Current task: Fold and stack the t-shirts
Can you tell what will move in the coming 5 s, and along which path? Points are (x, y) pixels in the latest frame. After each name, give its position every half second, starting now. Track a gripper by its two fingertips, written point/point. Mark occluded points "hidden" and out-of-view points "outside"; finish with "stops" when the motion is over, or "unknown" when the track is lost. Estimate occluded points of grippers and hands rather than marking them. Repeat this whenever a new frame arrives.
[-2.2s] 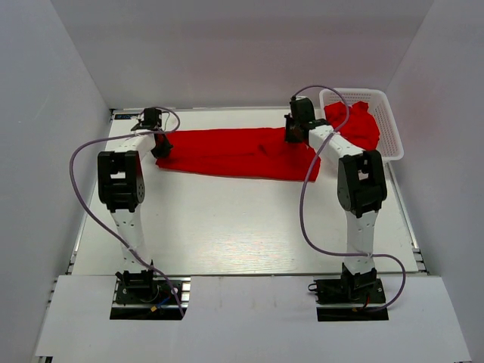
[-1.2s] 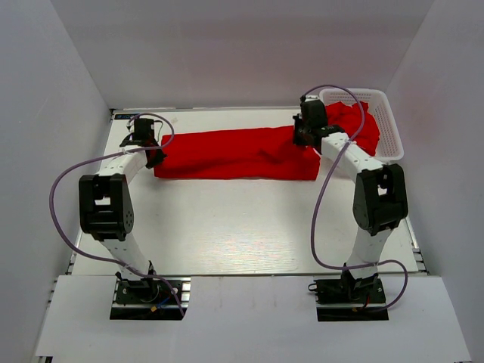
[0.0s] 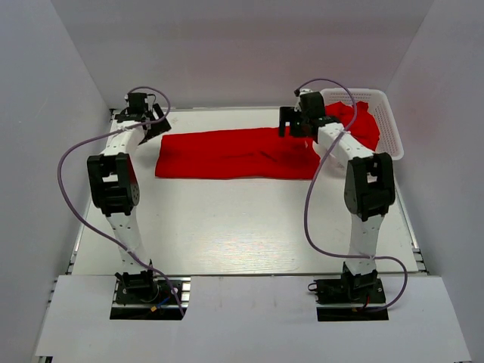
red t-shirt: (240, 154) (240, 154) (238, 153) (240, 159) (250, 176) (250, 177) (251, 177) (251, 173) (252, 169) stops
robot's left gripper: (148, 140)/(167, 130) (179, 155)/(198, 148) (179, 159)/(197, 152) (208, 183)/(226, 178) (249, 232)/(265, 233) (225, 190)/(247, 194) (166, 178)/(188, 170) (165, 181)/(187, 173) (193, 197)/(214, 193) (213, 213)/(234, 215) (218, 220)/(235, 221)
robot's right gripper: (279, 133)/(299, 133) (268, 154)/(286, 155) (265, 157)/(282, 160) (256, 135)/(272, 137) (254, 134)/(270, 132) (255, 135)/(273, 131) (248, 163)/(267, 159) (247, 143)/(264, 140) (260, 156)/(280, 150) (277, 220)/(297, 218) (270, 226)/(287, 225)

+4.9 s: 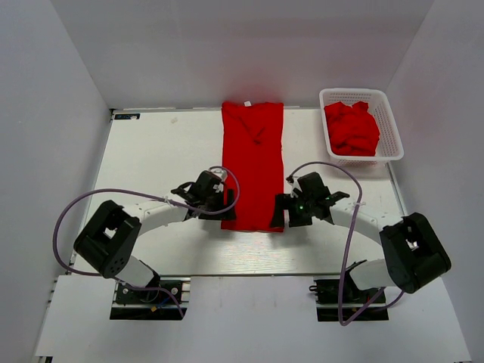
red t-shirt: (253, 167) (253, 167) (252, 164) (251, 160) (249, 156) (249, 152) (249, 149) stops
robot's left gripper: (217, 219)/(236, 220) (224, 227)/(230, 227) (224, 236)/(224, 236) (230, 211)/(230, 211) (223, 183)/(223, 183) (222, 162)/(222, 162) (225, 158)/(225, 158) (212, 141)/(229, 136) (199, 146)/(218, 140) (187, 182)/(207, 176) (183, 187)/(204, 181)
robot's right gripper: (270, 226)/(288, 225) (277, 229)/(282, 229) (283, 229)/(283, 229) (277, 209)/(277, 209) (278, 187)/(278, 187) (279, 170)/(279, 170) (277, 162)/(277, 162) (269, 137)/(281, 141) (267, 143)/(284, 145) (239, 173)/(253, 168) (233, 145)/(248, 140)

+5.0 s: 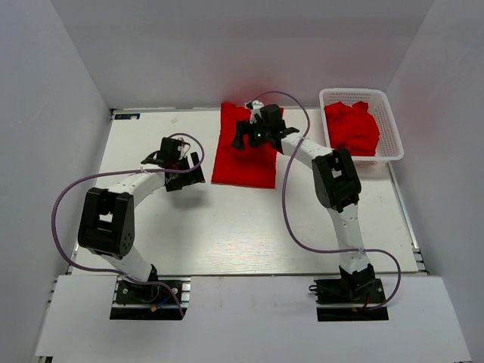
red t-shirt: (247, 147) (247, 147) (247, 147) (249, 154) (250, 163) (250, 163) (249, 161) (247, 153) (243, 144) stops
robot's left gripper: (183, 187)/(204, 181) (192, 179)/(213, 175) (208, 177)/(222, 176) (218, 181)/(218, 181) (219, 194)/(219, 194) (218, 175)/(218, 175) (221, 141)/(221, 141) (218, 129)/(218, 129) (216, 124)/(216, 124) (197, 122)/(216, 116) (207, 132)/(225, 130)
robot's right gripper: (233, 145)/(248, 140) (256, 162)/(275, 160) (261, 181)/(278, 182) (268, 187)/(268, 187) (281, 198)/(281, 198) (283, 183)/(283, 183) (283, 153)/(283, 153) (279, 139)/(279, 139) (273, 128)/(273, 128) (261, 116)/(275, 117) (271, 123)/(287, 122)

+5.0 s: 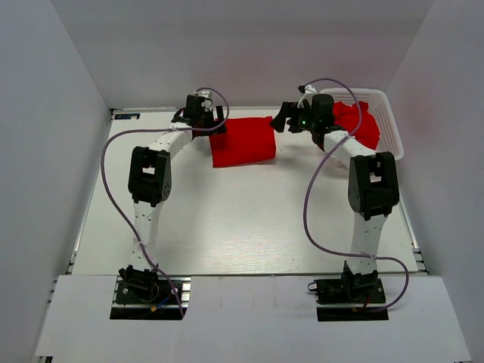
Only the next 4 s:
red t-shirt: (242, 141) (242, 141) (234, 141) (201, 136) (172, 130) (152, 126) (145, 128) stops
robot's left gripper: (207, 132)/(225, 130) (211, 136)/(223, 136) (211, 136)/(211, 136) (165, 124)/(165, 124) (137, 110)/(137, 110) (126, 116)/(126, 116) (114, 115)/(124, 116) (117, 112)/(139, 111) (205, 151)/(227, 153)
robot's right gripper: (271, 123)/(287, 122) (282, 142)/(300, 140) (298, 145)/(318, 144) (299, 144)/(319, 145) (297, 147)/(316, 148) (296, 146)/(315, 147) (297, 146)/(316, 148) (298, 145)/(318, 147) (301, 159)/(320, 163)

